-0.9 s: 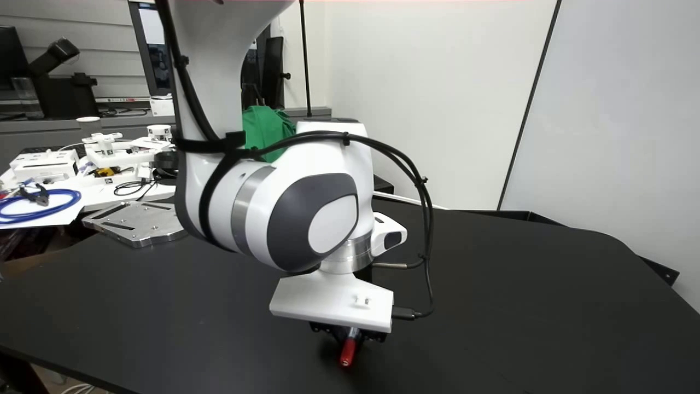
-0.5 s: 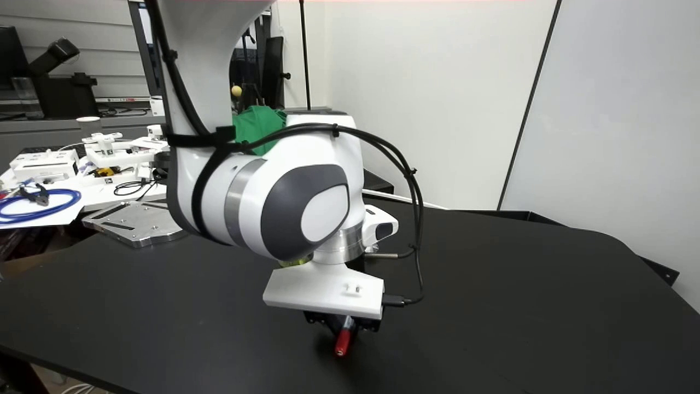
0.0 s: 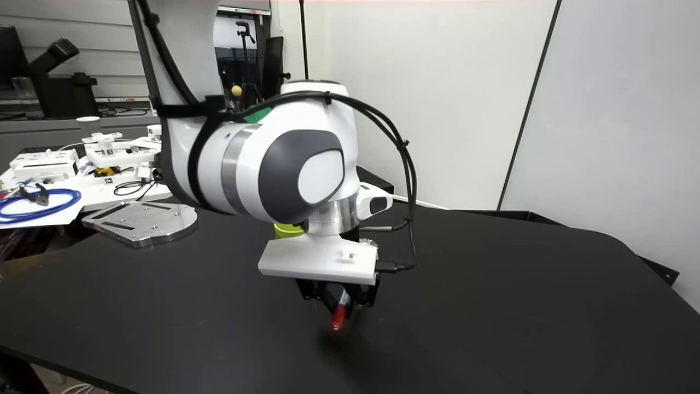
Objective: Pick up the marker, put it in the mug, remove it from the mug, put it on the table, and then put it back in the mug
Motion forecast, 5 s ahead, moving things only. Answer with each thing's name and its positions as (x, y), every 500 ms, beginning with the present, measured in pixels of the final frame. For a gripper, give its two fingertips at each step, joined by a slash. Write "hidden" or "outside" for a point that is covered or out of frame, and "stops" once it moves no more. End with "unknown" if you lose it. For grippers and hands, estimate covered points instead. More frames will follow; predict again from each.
marker with red cap: (342, 306) (333, 274) (316, 247) (298, 221) (280, 205) (274, 203) (273, 206) (271, 210) (281, 212) (286, 224) (291, 235)
gripper: (351, 313)/(338, 312) (341, 282)/(329, 281) (329, 252)/(318, 252) (306, 228)/(294, 227) (284, 214)/(273, 212) (274, 215)/(263, 211) (273, 218)/(263, 213) (267, 220)/(259, 215) (272, 221)/(266, 215) (279, 231)/(274, 224) (278, 236)/(268, 221)

